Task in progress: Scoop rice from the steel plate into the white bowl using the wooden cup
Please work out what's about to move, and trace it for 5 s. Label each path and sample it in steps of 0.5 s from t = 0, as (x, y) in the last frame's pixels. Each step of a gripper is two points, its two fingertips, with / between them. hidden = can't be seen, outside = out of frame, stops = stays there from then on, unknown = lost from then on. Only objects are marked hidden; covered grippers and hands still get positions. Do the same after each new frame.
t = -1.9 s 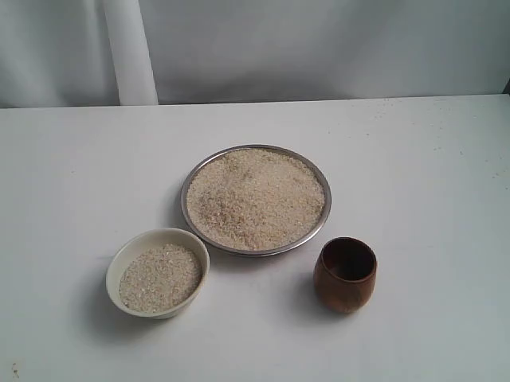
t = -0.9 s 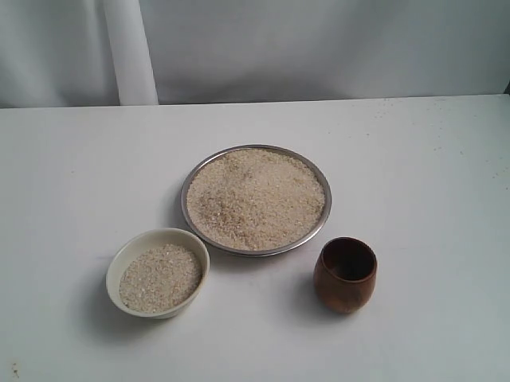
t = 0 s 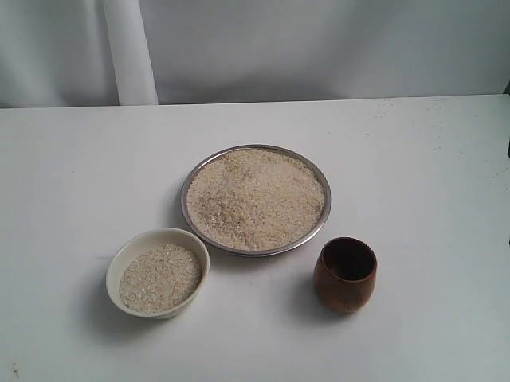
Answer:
wooden cup: (345, 275) (345, 275) (345, 275) (345, 275) (345, 275) (345, 275) (345, 275) (345, 275) (345, 275) (351, 269) (359, 262)
robot's right gripper: outside (432, 176)/(432, 176) (392, 249)/(392, 249) (383, 287)/(383, 287) (384, 310)/(385, 309) (355, 339)/(411, 284) (359, 324)/(419, 276) (344, 317)/(401, 268) (323, 297)/(377, 253) (318, 287)/(365, 249) (327, 282)/(368, 251)

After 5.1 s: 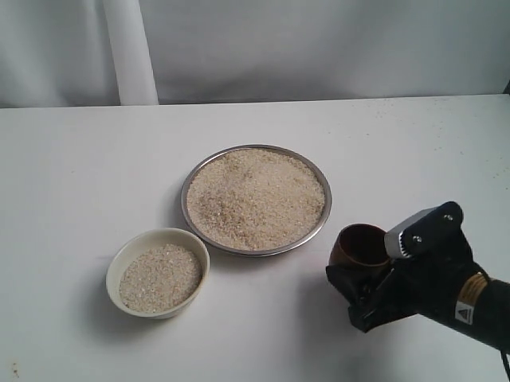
wooden cup: (360, 260) hidden hidden (308, 97) (306, 123) (304, 142) (300, 155) hidden hidden hidden hidden
robot's right gripper: (332, 275)/(375, 246) (347, 197)/(397, 155) (347, 131)/(355, 66) (301, 128)/(288, 77) (304, 151)/(288, 105) (308, 170)/(287, 128) (307, 180)/(286, 138) (306, 187)/(285, 145) (298, 196)/(277, 152) (288, 205)/(272, 159) (257, 211)/(250, 162)

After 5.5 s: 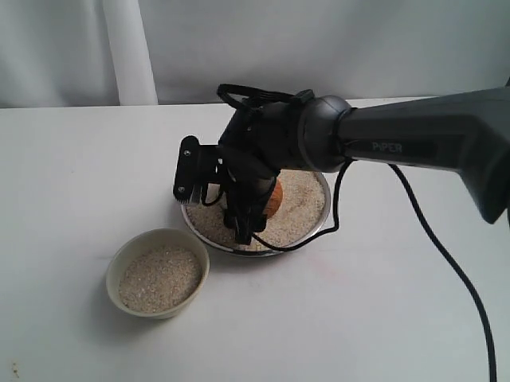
wooden cup: (257, 196) (268, 178) (263, 172) (234, 185) hidden hidden (190, 198) (180, 201) (176, 189) (179, 182) (225, 168)
robot's right gripper: (245, 222)/(249, 172) (247, 205)/(266, 160) (252, 174)/(283, 135) (245, 187)/(273, 144) (181, 233)/(186, 170) (187, 225)/(166, 167) (198, 224)/(160, 178) (192, 225)/(146, 186) (196, 204)/(140, 173) (190, 198)/(131, 173) (237, 165)/(237, 103)

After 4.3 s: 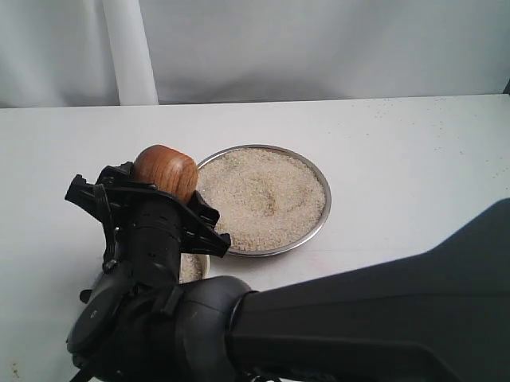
wooden cup: (164, 178) (201, 187) (262, 140) (310, 107) (303, 131) (295, 143) (284, 154) hidden hidden (257, 185) (253, 190)
robot's right gripper: (188, 193)/(127, 168) (200, 213)/(179, 157) (305, 125)/(306, 67) (304, 135)/(288, 89) (304, 154)/(284, 112) (300, 168)/(280, 127) (287, 180)/(267, 139) (280, 190)/(261, 148) (268, 202)/(252, 158) (255, 212)/(245, 165) (248, 219)/(246, 171)

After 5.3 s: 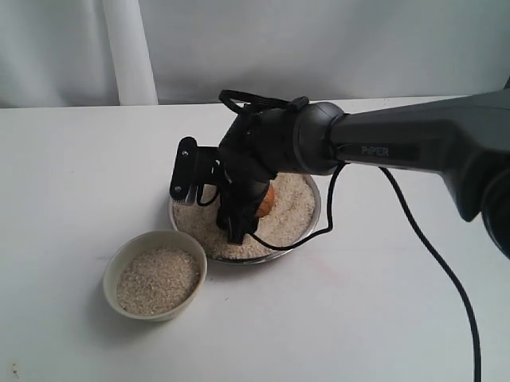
wooden cup: (250, 193) (247, 193) (241, 186) (252, 178) (227, 192) hidden hidden hidden hidden (185, 196) (171, 193)
robot's right gripper: (236, 223)/(242, 175) (227, 218)/(248, 176) (224, 203)/(250, 163) (233, 196)/(263, 156) (212, 200)/(241, 154) (162, 229)/(170, 163) (176, 232)/(158, 168) (190, 242)/(159, 188) (184, 234)/(143, 187) (198, 223)/(149, 187) (189, 213)/(133, 186)

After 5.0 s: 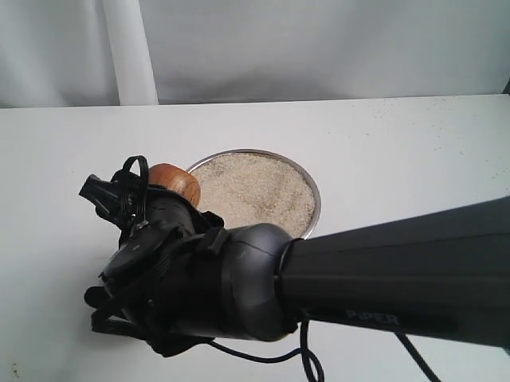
wooden cup: (171, 193) (171, 189) (179, 195) hidden hidden hidden (268, 135) (269, 142) (261, 147) (240, 163) (237, 169)
robot's right gripper: (189, 213)/(133, 186) (193, 206)/(135, 183) (189, 220)/(145, 179) (202, 208)/(199, 147) (257, 153)/(253, 97) (254, 137)/(240, 90) (271, 157)/(251, 117) (275, 165)/(253, 127) (268, 170)/(244, 132) (249, 187)/(223, 148) (244, 196)/(222, 154)

